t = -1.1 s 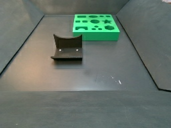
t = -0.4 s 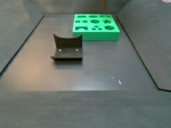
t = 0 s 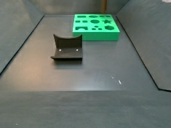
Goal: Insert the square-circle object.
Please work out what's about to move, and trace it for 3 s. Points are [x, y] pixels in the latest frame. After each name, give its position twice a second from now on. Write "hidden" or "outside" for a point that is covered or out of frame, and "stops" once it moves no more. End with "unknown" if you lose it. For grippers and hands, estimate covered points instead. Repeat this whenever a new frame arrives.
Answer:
brown two-pronged square-circle peg: [104, 3] [105, 5] [106, 5] [106, 5] [106, 5] [106, 6] [106, 9]

